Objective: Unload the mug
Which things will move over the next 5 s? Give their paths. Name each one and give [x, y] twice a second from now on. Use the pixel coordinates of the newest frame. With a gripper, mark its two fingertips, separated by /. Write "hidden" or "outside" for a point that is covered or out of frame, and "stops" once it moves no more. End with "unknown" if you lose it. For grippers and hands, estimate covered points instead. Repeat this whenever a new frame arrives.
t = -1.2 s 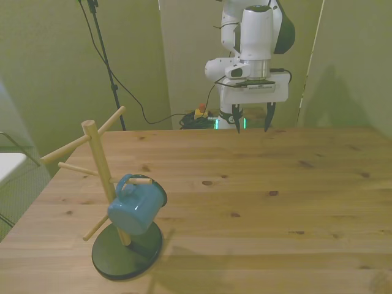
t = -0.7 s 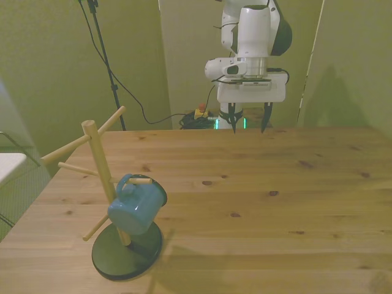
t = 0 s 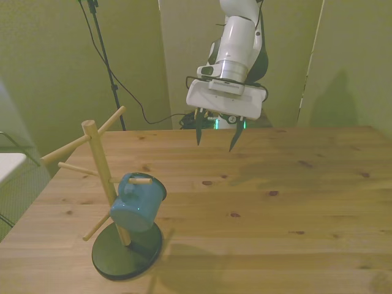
gripper: [202, 143]/[231, 149] [179, 154]/[211, 165] [171, 162]/[203, 173] [172, 162]/[205, 172] [148, 173]/[181, 184] [151, 188]/[189, 200] [143, 206]/[182, 220] [140, 211]/[179, 226] [148, 214]/[172, 223] [155, 217]/[164, 220] [160, 217]/[160, 217]

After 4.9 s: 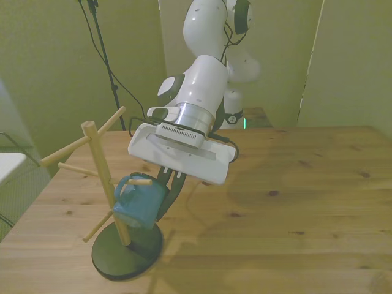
blue enamel mug: [141, 201] [145, 193] [162, 186] [197, 173] [232, 161] [252, 146] [263, 126] [243, 132] [238, 147] [233, 163] [230, 173]
gripper: [160, 217]/[160, 217] [162, 205]/[162, 205] [184, 199]/[184, 199] [225, 188]/[225, 188] [257, 165]/[257, 165] [271, 150]/[271, 150] [277, 129]/[277, 129] [256, 136]/[256, 136] [247, 167]/[247, 167] [245, 175]/[245, 175] [243, 174]/[247, 173]

